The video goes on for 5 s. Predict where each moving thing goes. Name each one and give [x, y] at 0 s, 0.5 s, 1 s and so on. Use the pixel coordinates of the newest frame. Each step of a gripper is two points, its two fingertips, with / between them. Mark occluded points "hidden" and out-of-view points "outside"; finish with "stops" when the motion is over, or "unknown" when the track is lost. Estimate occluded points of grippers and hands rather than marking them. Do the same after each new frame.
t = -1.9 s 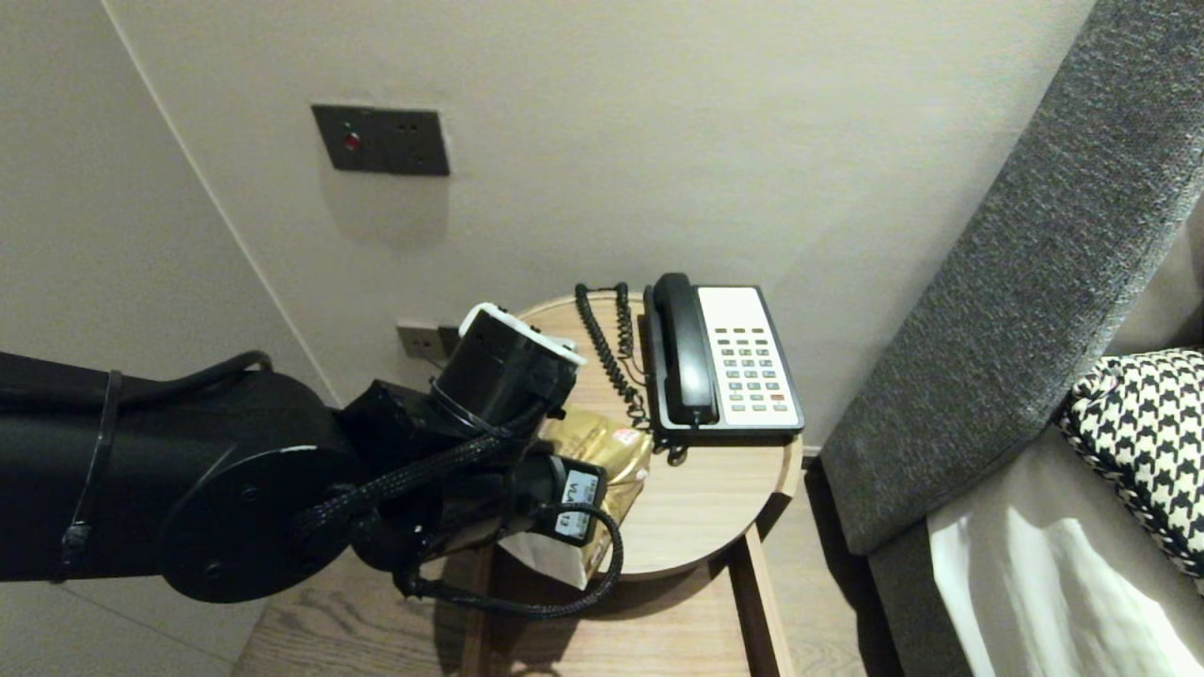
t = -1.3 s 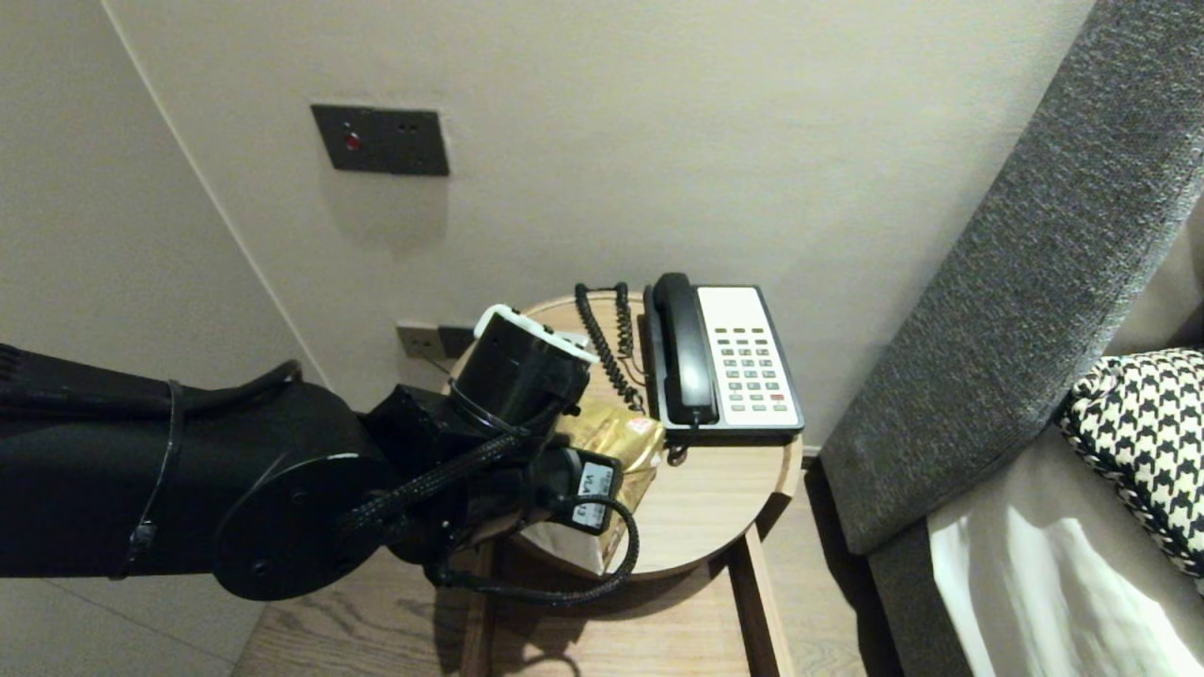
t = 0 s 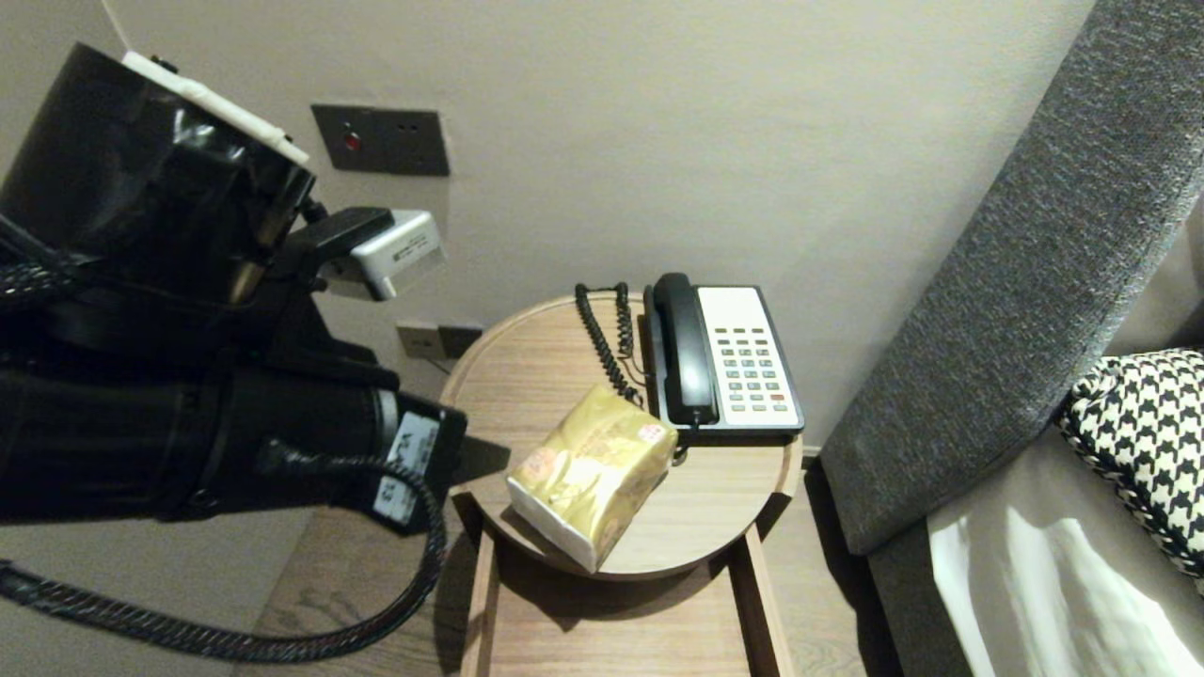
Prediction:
curved wooden drawer: [623, 641] [623, 641] [623, 641] [623, 641] [623, 641] [623, 639] [624, 634] [624, 622] [621, 598] [618, 572] [615, 553]
robot's left gripper: [455, 435]/[509, 456] outside outside outside outside outside outside outside [467, 622]/[468, 622] [480, 566]/[482, 567] [482, 538]/[484, 538]

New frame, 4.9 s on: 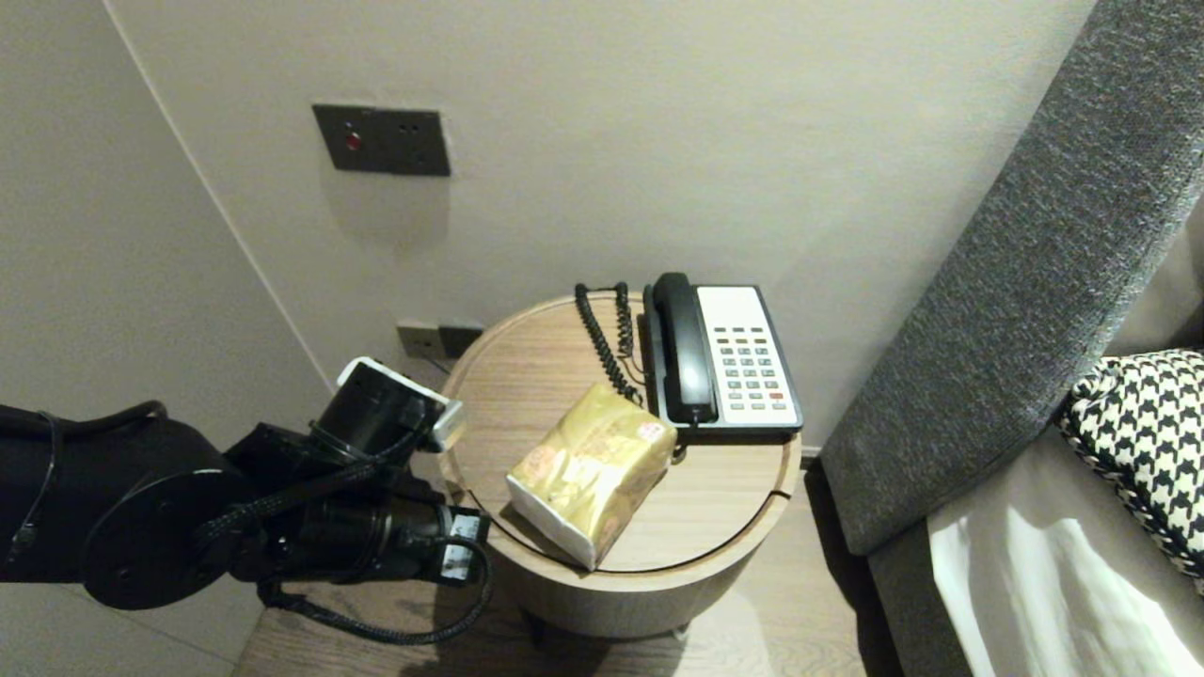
robot's left gripper: [482, 541]/[484, 542] [477, 530]/[479, 531] [377, 570]/[379, 571] [191, 615]/[194, 615] outside outside outside outside outside outside outside

